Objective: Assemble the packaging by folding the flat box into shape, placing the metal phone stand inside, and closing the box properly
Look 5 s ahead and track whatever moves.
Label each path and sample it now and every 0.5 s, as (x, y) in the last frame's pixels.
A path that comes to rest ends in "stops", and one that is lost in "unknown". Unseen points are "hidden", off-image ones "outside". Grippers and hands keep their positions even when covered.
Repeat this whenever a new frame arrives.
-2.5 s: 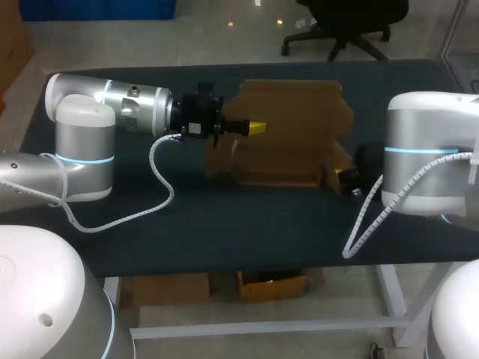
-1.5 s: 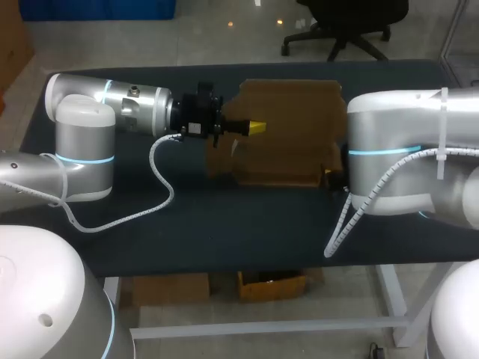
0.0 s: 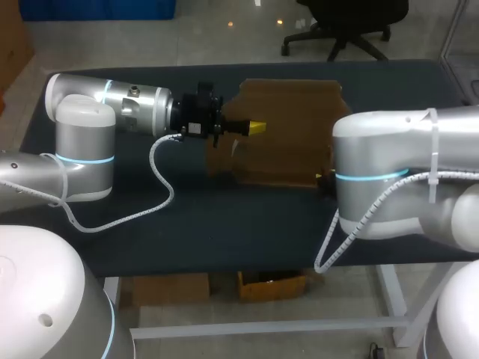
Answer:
robot's right gripper: (329, 176) (325, 175) (322, 174) (327, 180) (326, 185) (332, 191) (340, 194) (343, 188) (341, 185) (341, 178) (336, 175)

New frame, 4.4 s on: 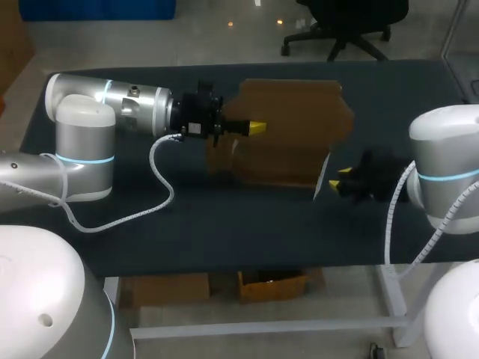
robot's right gripper: (341, 179) (338, 176) (332, 172) (329, 171) (327, 172) (329, 171) (327, 169) (328, 170) (328, 169) (324, 166) (324, 165)

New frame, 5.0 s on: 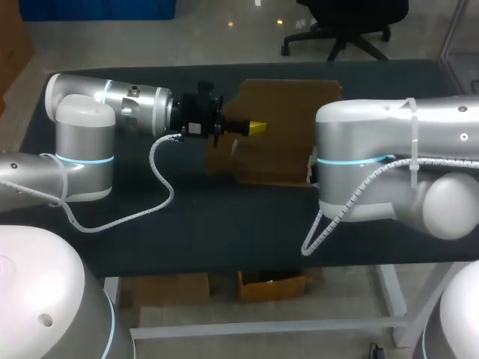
cardboard box: (281, 133) (281, 133) (281, 133) (281, 133) (281, 133) (280, 134) (279, 138) (284, 137) (288, 137) (296, 135) (301, 125)
robot's left gripper: (259, 124) (259, 124) (259, 124) (259, 124) (259, 124) (259, 124) (258, 118) (252, 115) (235, 106) (214, 101) (202, 99)
robot's right gripper: (324, 165) (324, 167) (327, 167) (327, 168) (328, 166) (327, 163) (324, 164) (328, 165) (330, 160) (332, 153) (332, 148)

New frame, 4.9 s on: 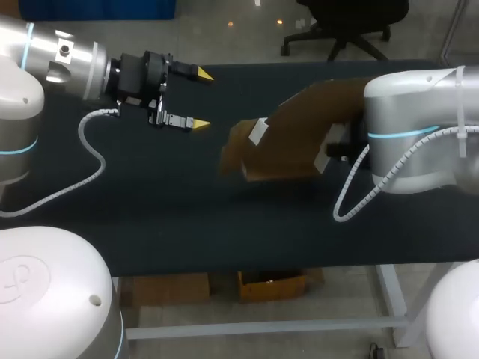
cardboard box: (300, 127) (305, 117) (308, 111) (309, 102) (303, 100) (294, 103) (284, 107) (273, 113) (272, 130) (277, 141) (279, 144)
robot's left gripper: (204, 100) (194, 101) (188, 97) (183, 99) (178, 108) (176, 112) (175, 113) (175, 113) (173, 116) (172, 120) (171, 121)
robot's right gripper: (332, 149) (331, 145) (334, 144) (337, 142) (336, 146) (336, 154) (337, 157) (326, 159) (331, 173) (333, 182) (336, 185)

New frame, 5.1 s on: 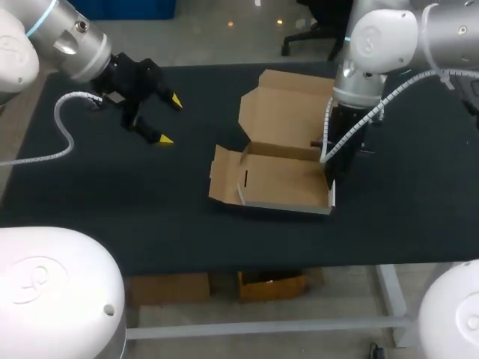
cardboard box: (279, 144) (276, 151) (277, 158) (276, 162) (276, 164) (276, 165) (277, 165) (278, 165) stops
robot's right gripper: (336, 185) (334, 187) (335, 192) (335, 195) (332, 195) (333, 194) (335, 198) stops

